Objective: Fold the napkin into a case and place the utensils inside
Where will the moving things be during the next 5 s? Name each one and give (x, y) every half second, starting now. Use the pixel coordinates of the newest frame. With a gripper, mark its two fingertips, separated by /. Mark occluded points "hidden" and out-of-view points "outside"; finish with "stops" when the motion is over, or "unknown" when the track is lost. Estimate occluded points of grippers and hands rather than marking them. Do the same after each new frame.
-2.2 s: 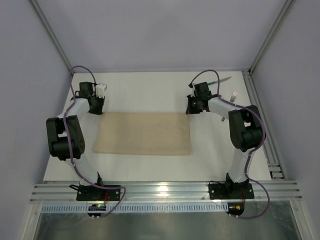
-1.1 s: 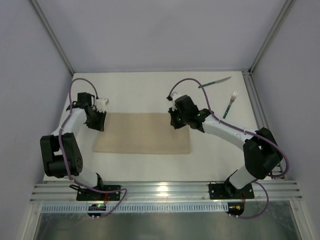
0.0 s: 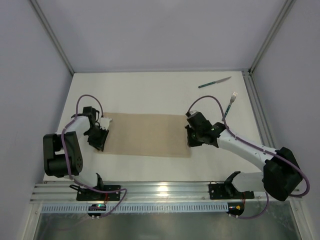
beige napkin: (144, 135) (144, 135) (144, 135) (144, 135) (145, 135) (145, 135) (146, 135) (147, 134) (146, 130) (152, 122) (154, 119)
robot's left gripper: (100, 149)/(103, 150) (100, 149)/(103, 150) (100, 148)/(103, 149) (100, 148)/(103, 148) (101, 147)/(103, 148) (101, 147)/(104, 148) (101, 145)/(105, 146) (97, 130)/(106, 131) (104, 125)/(106, 126) (114, 115)/(116, 115) (107, 122)/(111, 123)
robot's right gripper: (188, 144)/(188, 144) (131, 141)/(131, 141) (135, 151)/(135, 151) (171, 152)/(171, 152) (190, 151)/(191, 151) (185, 156)/(190, 157) (187, 156)/(187, 156) (190, 152)/(190, 152) (191, 144)/(191, 144) (195, 134)/(195, 134) (196, 134)/(196, 134)

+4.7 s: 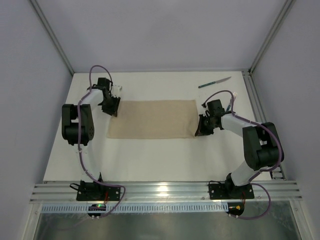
beige napkin: (154, 119) (151, 119) (142, 119) (132, 119) (131, 119) (130, 119) (130, 119) (130, 119) (132, 121) (135, 123) (141, 128)
robot's left gripper: (113, 115)/(117, 116) (108, 125)/(112, 125) (110, 125)/(112, 125) (112, 125)/(112, 125) (112, 125)/(113, 125) (108, 125)/(111, 125) (99, 119)/(107, 121) (102, 129)/(109, 130) (106, 133)/(107, 133) (104, 131)/(109, 132) (104, 127)/(111, 128)
robot's right gripper: (196, 135)/(196, 135) (195, 131)/(195, 131) (152, 118)/(152, 118) (116, 129)/(116, 129) (111, 128)/(111, 128) (108, 133)/(113, 132) (111, 119)/(117, 117) (154, 101)/(160, 102) (148, 107)/(152, 108) (156, 114)/(156, 114) (173, 130)/(181, 132)

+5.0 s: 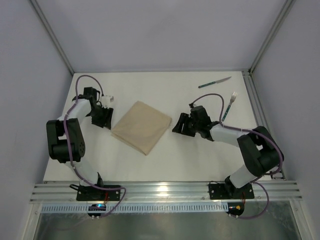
beige napkin: (142, 128) (142, 128) (142, 128) (141, 129) (140, 130) (139, 131) (139, 131) (139, 132) (143, 135) (150, 141) (151, 142)
robot's left gripper: (104, 127)/(111, 128) (108, 127)/(114, 128) (110, 131)/(114, 131) (113, 133)/(113, 133) (112, 132)/(112, 132) (111, 142)/(111, 142) (111, 142)/(111, 142) (110, 142)/(110, 142) (107, 139)/(111, 141) (109, 129)/(116, 132) (116, 133)/(123, 135)
robot's right gripper: (173, 130)/(181, 132) (148, 140)/(148, 140) (147, 153)/(147, 153) (147, 153)/(147, 153) (147, 153)/(147, 153) (148, 148)/(149, 147) (160, 113)/(168, 111) (161, 120)/(165, 119) (167, 125)/(167, 125) (177, 149)/(187, 148) (161, 109)/(163, 108)

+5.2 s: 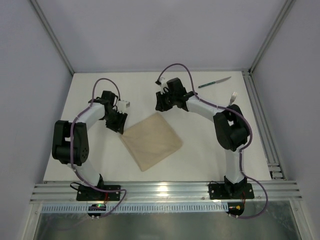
robot's right gripper: (156, 109)/(158, 108) (153, 114)/(154, 113) (152, 116)/(155, 115) (154, 117)/(155, 116) (157, 119)/(157, 119) (157, 121)/(159, 120) (158, 122)/(158, 122) (150, 138)/(150, 138) (145, 164)/(145, 164) (141, 164)/(141, 164) (141, 169)/(142, 164)

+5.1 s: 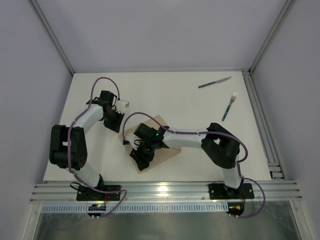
beige napkin: (150, 145) (150, 145) (150, 145) (151, 144) (151, 144) (151, 144) (150, 139) (149, 134) stops
robot's left gripper: (117, 131)/(119, 132) (120, 129)/(121, 130) (121, 138)/(122, 139) (121, 139)/(122, 139) (120, 134)/(123, 137) (119, 144)/(123, 147) (121, 138)/(123, 139) (125, 118)/(127, 119) (127, 129)/(131, 137) (128, 144)/(128, 157) (129, 147)/(129, 151)
robot's right gripper: (140, 170)/(142, 164) (144, 159)/(146, 156) (165, 150)/(165, 150) (171, 146)/(171, 146) (176, 137)/(183, 135) (166, 125)/(172, 123) (165, 122)/(168, 122) (172, 119)/(176, 119) (164, 135)/(167, 133) (165, 142)/(168, 139) (167, 142)/(169, 140)

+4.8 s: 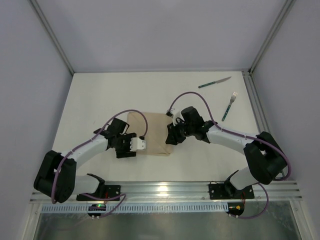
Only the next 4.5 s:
robot's left gripper: (128, 145)/(128, 156) (129, 148)/(129, 148) (128, 145)/(128, 145) (128, 146)/(128, 146) (128, 147)/(128, 147) (128, 149)/(128, 149) (129, 147)/(130, 157) (128, 145)/(130, 161) (128, 145)/(129, 150) (128, 142)/(128, 142)
robot's right gripper: (166, 142)/(168, 140) (163, 146)/(167, 139) (155, 161)/(157, 149) (149, 157)/(151, 145) (153, 148)/(154, 143) (155, 150)/(155, 150) (154, 151)/(154, 151) (153, 151)/(153, 151) (153, 151)/(153, 151) (154, 148)/(154, 148)

